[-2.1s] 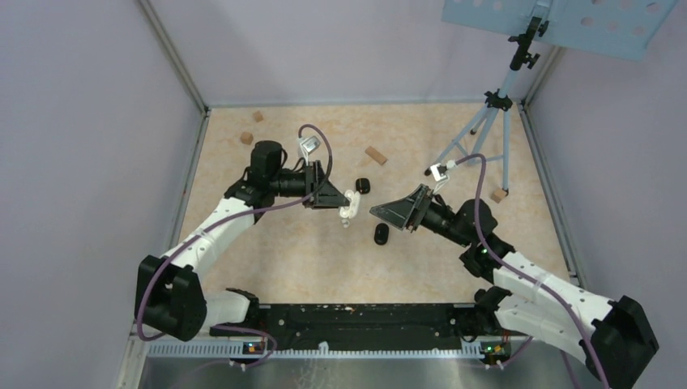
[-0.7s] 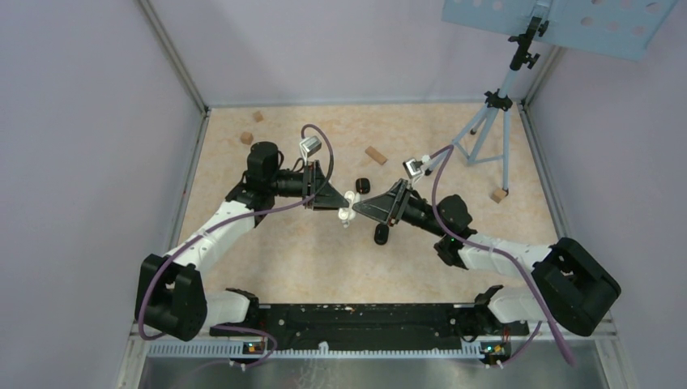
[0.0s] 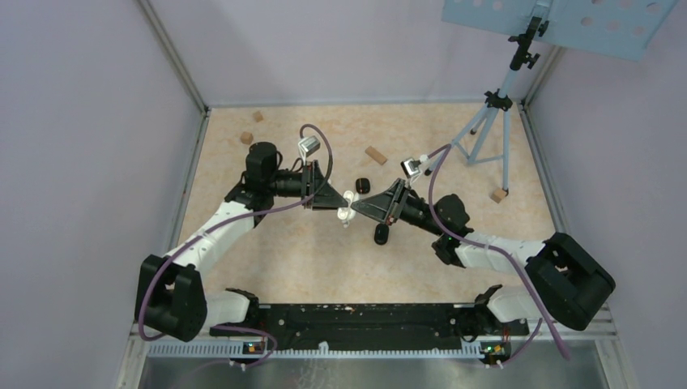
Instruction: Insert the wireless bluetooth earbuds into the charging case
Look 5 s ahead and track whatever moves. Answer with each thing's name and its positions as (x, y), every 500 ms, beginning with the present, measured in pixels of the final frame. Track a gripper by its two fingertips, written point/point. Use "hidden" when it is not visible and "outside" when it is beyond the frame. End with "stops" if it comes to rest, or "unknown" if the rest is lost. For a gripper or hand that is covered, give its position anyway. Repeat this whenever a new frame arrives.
white charging case: (348, 206) (348, 206) (350, 210) (353, 213) (372, 219) (388, 223) stops
robot's left gripper: (347, 205)/(348, 203) (345, 204)/(346, 203) (343, 207)/(345, 206) (333, 205)/(341, 202) (319, 211)/(335, 209) (316, 206)/(326, 206) (315, 189)/(324, 187) (319, 184)/(326, 182) (325, 176)/(326, 176) (320, 183)/(320, 183) (321, 178)/(329, 180)
robot's right gripper: (351, 204)/(351, 205) (351, 204)/(351, 205) (351, 208)/(351, 208) (358, 212)/(358, 212) (382, 217)/(382, 218) (392, 223)/(393, 223) stops

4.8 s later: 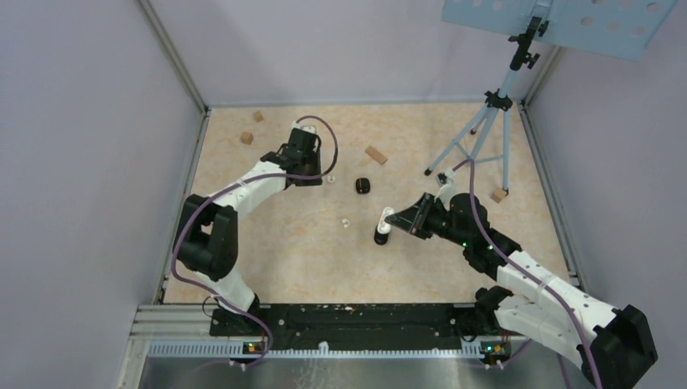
white earbud: (332, 178) hidden hidden hidden hidden hidden hidden hidden hidden (343, 208) (359, 215)
robot's left gripper: (312, 182)/(320, 181) (330, 176)/(337, 179) (334, 179)/(339, 182) (331, 178)/(337, 181) (329, 173)/(335, 176) (326, 169)/(331, 171) (322, 167)/(322, 167) (323, 166)/(323, 166) (324, 167)/(324, 167) (335, 204)/(335, 204) (357, 217)/(357, 217)

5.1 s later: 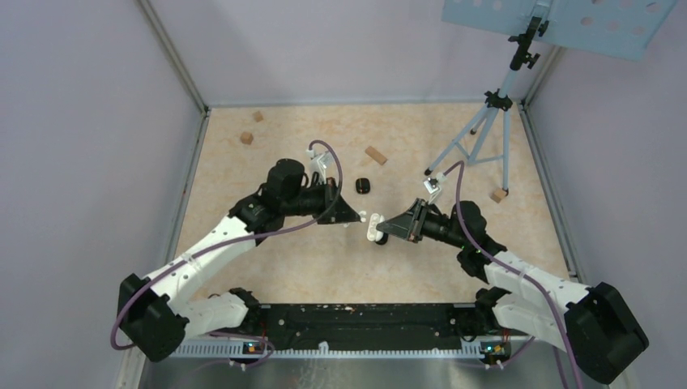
white earbud: (363, 216) (367, 214) (371, 221) stops
robot's left gripper: (359, 217)/(359, 217) (364, 216)/(364, 216) (367, 222)/(367, 222) (368, 223)/(368, 223) (369, 222)/(369, 222) (370, 221)/(370, 221) (370, 218)/(373, 218) stops

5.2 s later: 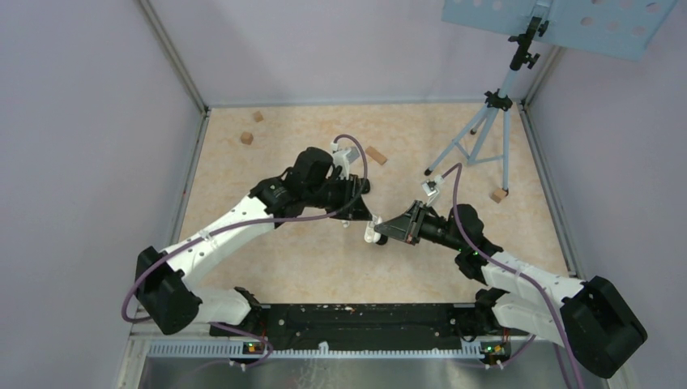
robot's left gripper: (367, 217)/(371, 217) (344, 223)/(348, 223) (340, 235)/(342, 236) (353, 222)/(355, 222) (347, 220)/(350, 220) (347, 222)/(350, 222) (353, 217)/(356, 218) (352, 221)/(355, 222) (339, 230)/(342, 231) (329, 230)/(333, 231) (343, 224)/(346, 224)

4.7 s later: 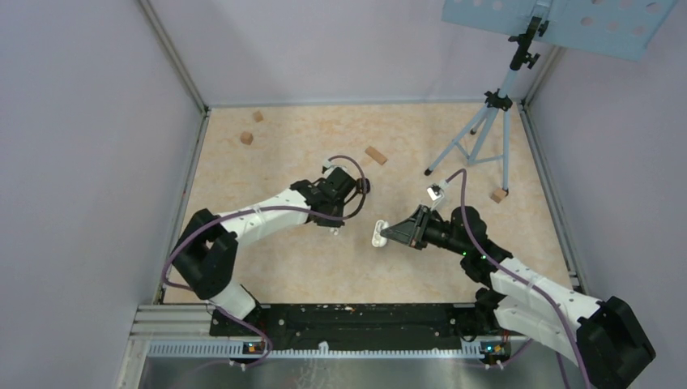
white earbud: (335, 231) (335, 231) hidden hidden hidden hidden (366, 230) (368, 229) stops
robot's left gripper: (332, 223)/(335, 224) (339, 226)/(344, 226) (334, 229)/(339, 229) (332, 230)/(333, 230) (332, 228)/(332, 228) (342, 225)/(342, 225) (359, 235)/(359, 235) (368, 230)/(368, 230) stops

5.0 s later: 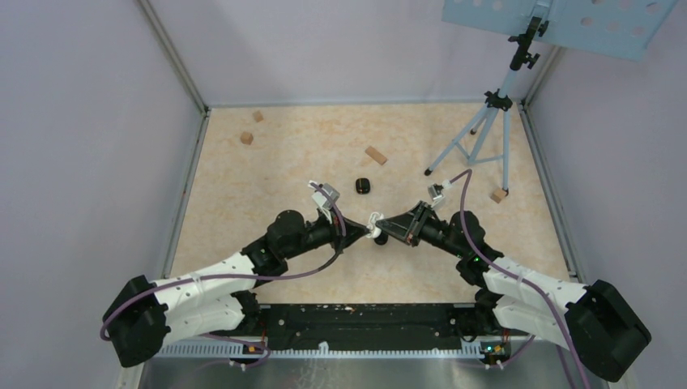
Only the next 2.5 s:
white charging case: (375, 225) (375, 225) (392, 219) (398, 225) (407, 233) (414, 240)
robot's left gripper: (369, 229)/(369, 229) (365, 225)/(371, 231) (342, 204)/(358, 214) (327, 207)/(344, 215) stops
robot's right gripper: (377, 224)/(377, 224) (377, 224)/(377, 224) (390, 218)/(390, 219) (401, 223)/(402, 224) (409, 232)/(410, 233) (413, 232)/(426, 239)

